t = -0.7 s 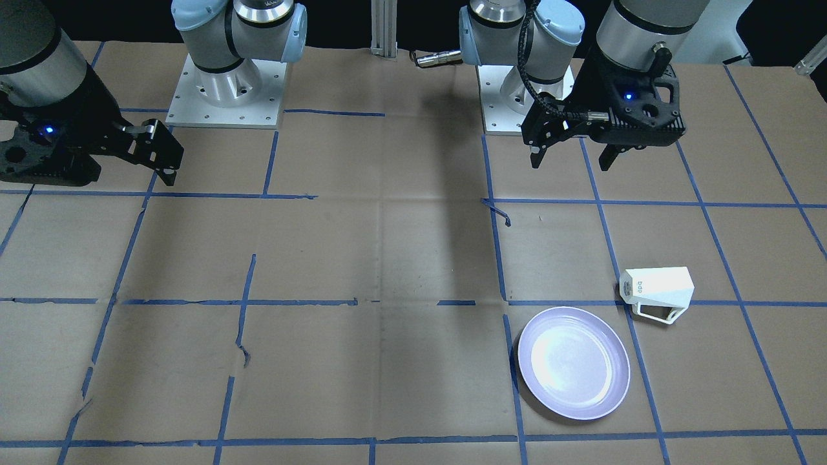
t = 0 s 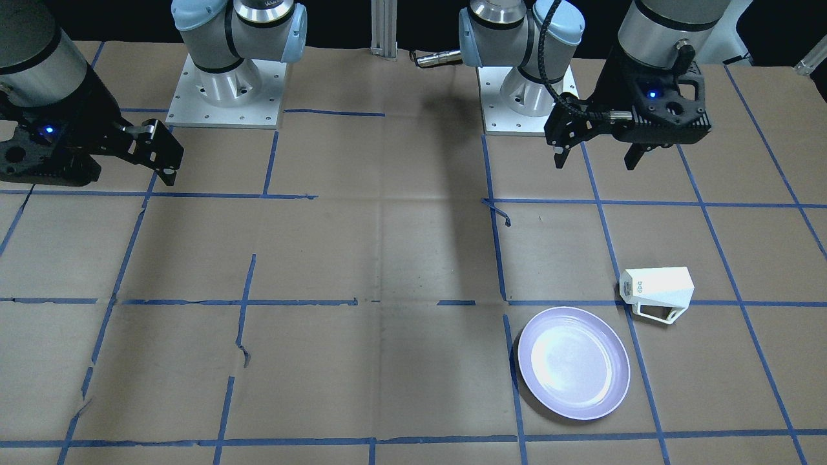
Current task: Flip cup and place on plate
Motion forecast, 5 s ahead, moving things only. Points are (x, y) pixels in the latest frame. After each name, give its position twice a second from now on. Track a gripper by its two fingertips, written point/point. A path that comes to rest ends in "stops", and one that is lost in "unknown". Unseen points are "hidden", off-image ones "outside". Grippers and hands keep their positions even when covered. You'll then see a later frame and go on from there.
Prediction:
robot's left gripper: (627, 166)/(563, 165) (700, 150)/(636, 145) (776, 143)/(714, 132) (821, 144)/(764, 128) outside/(785, 137) (805, 217)/(769, 190) (760, 265)/(739, 241) (727, 285)/(716, 262) (696, 291)/(692, 269) (675, 290)/(673, 273) (674, 283)/(673, 280)

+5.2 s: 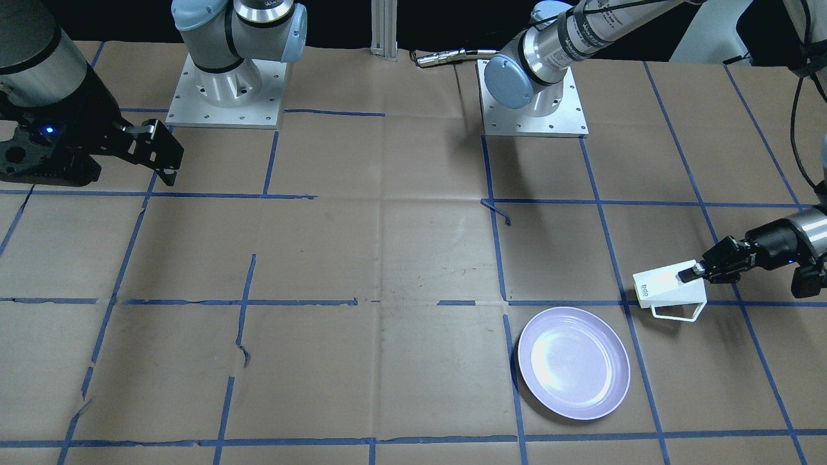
white faceted cup with handle: (669, 288) (643, 314) (617, 341) (599, 354) (591, 355) (582, 356) (579, 353) (580, 348) stops
robot's left gripper: (680, 279)/(680, 277) (679, 278)/(678, 277) (628, 321)/(626, 320) (573, 354)/(570, 354) (565, 350)/(562, 349) (559, 343)/(557, 342) (562, 344)/(555, 342) (581, 344)/(542, 330) (591, 311)/(535, 297) (573, 242)/(512, 232) (572, 198)/(508, 191)

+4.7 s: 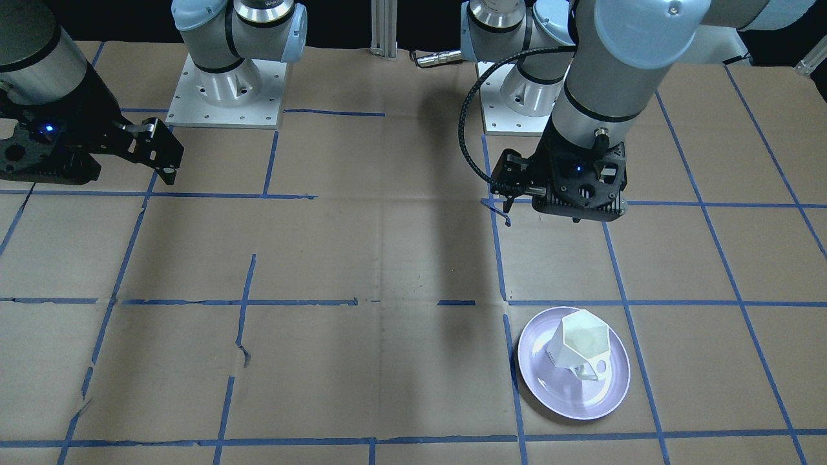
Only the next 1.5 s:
robot's left gripper: (571, 221)/(509, 212) (574, 191)/(510, 184) (588, 179)/(524, 174) (595, 179)/(530, 174)

